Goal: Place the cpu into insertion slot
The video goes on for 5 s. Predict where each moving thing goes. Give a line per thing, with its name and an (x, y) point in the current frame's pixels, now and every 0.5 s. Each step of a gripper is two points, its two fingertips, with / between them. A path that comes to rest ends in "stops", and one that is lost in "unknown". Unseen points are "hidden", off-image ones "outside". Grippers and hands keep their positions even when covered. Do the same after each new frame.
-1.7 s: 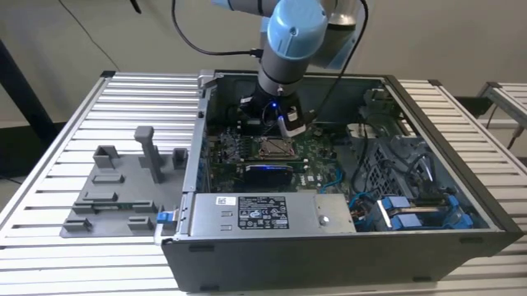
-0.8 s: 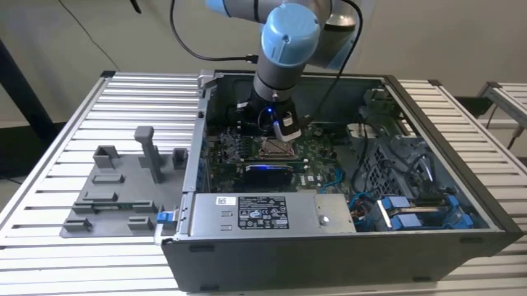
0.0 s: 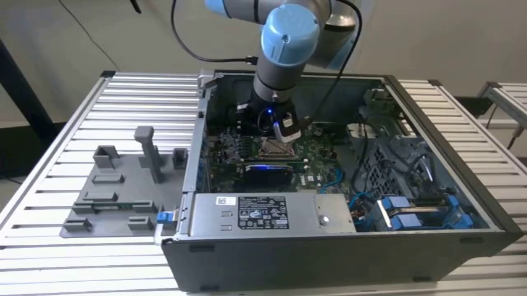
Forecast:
gripper: (260, 133)/(259, 133) (260, 134)/(260, 134) (261, 134)/(261, 134) (263, 135)/(263, 135) (265, 135)/(265, 135) (267, 135)/(267, 135) (269, 135)/(269, 135) (271, 135)/(271, 135) stops

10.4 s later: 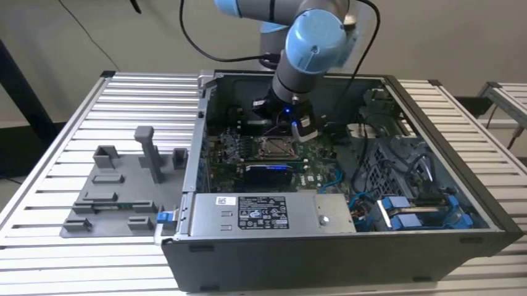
gripper: (273, 126)/(273, 126) (267, 126)/(267, 126) (262, 125)/(262, 125) (259, 127)/(259, 127) (259, 127)/(259, 127) (258, 131)/(258, 131) stops

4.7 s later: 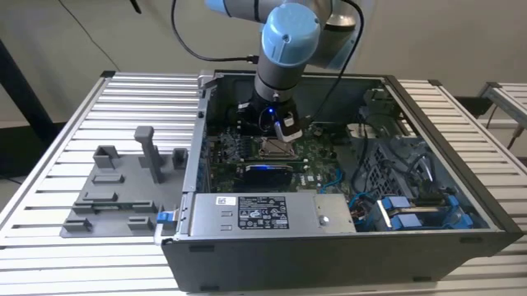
gripper: (261, 132)/(261, 132) (261, 132)/(261, 132) (261, 133)/(261, 133) (262, 133)/(262, 133) (264, 134)/(264, 134) (266, 134)/(265, 134) (268, 135)/(268, 135) (270, 135)/(270, 135) (272, 135)/(272, 135) (274, 135)/(274, 135) (277, 136)/(276, 136)

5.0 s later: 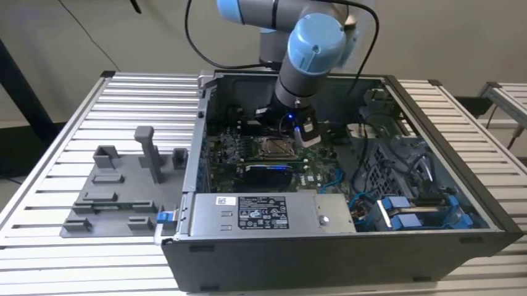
gripper: (277, 136)/(276, 136) (277, 136)/(277, 136) (278, 136)/(278, 136) (278, 137)/(278, 137) (279, 137)/(278, 137) (279, 138)/(279, 138) (280, 136)/(279, 136) (278, 131)/(278, 131) (270, 130)/(270, 130) (268, 130)/(268, 129) (263, 130)/(263, 130)

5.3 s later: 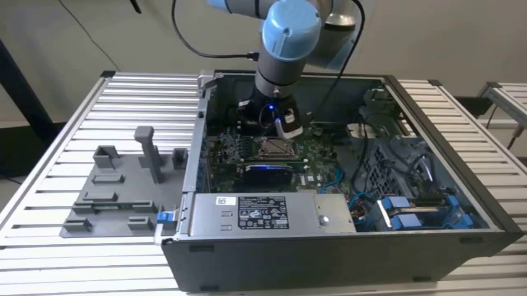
gripper: (261, 130)/(261, 130) (261, 131)/(261, 131) (261, 132)/(261, 132) (262, 132)/(261, 132) (263, 133)/(263, 133) (265, 133)/(265, 133) (267, 133)/(267, 133) (270, 133)/(269, 133) (272, 134)/(272, 134) (274, 134)/(274, 134) (276, 135)/(276, 134)

